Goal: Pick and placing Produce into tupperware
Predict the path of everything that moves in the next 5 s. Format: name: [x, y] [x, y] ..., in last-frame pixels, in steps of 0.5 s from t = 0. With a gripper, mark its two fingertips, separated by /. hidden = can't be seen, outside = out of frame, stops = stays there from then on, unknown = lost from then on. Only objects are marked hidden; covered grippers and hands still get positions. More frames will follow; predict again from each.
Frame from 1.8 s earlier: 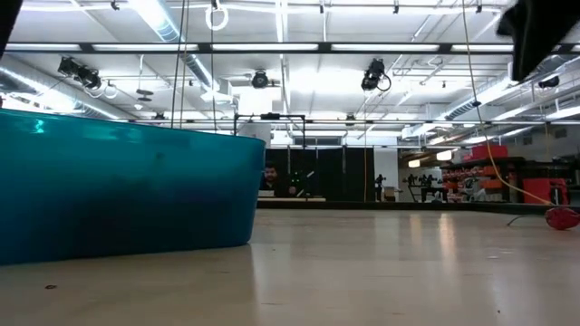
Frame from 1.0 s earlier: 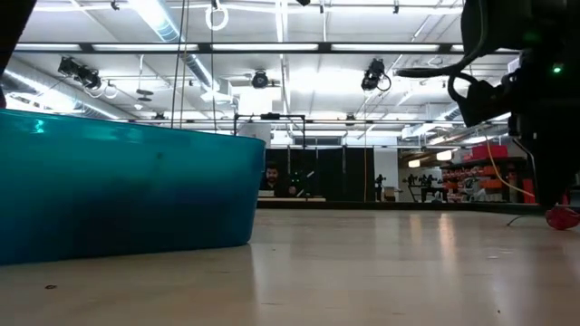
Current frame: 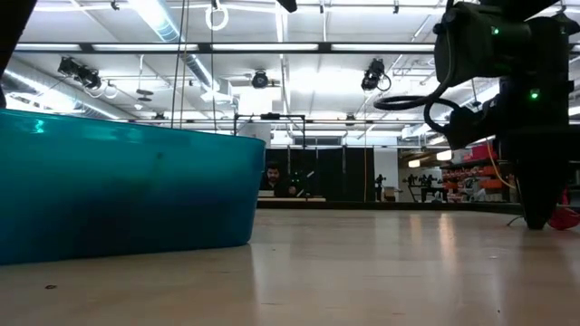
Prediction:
red radish: [562, 218] [501, 203] [355, 141] [284, 120] hidden hidden hidden hidden hidden hidden hidden
robot's left gripper: [291, 11]/outside [282, 15]/outside [258, 2]/outside outside outside outside outside outside outside outside outside
robot's right gripper: [534, 230]/[530, 224] [474, 215]/[473, 215] [333, 114]/[334, 115] [231, 71]/[232, 71] [136, 109]/[136, 109] [151, 85]/[161, 99] outside outside outside outside outside

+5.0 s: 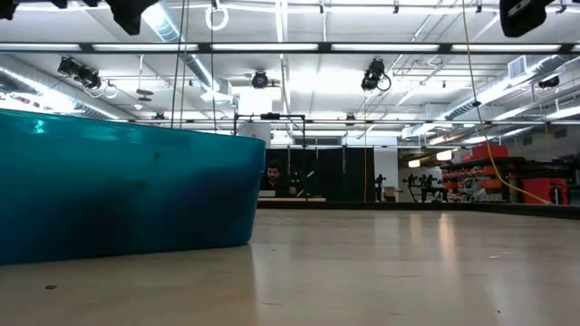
robot's left gripper: outside outside outside [215, 20]/outside [196, 16]/outside [161, 33]/[137, 1] [156, 39]/[134, 7] [162, 56]/[147, 28] [163, 92]/[152, 70] stops
robot's right gripper: outside outside/[500, 16] outside/[493, 11] [499, 29]/[479, 45] [507, 33]/[486, 50] [507, 33]/[486, 50] [501, 36]/[482, 52] [500, 38]/[480, 52] [496, 47]/[477, 61] stops

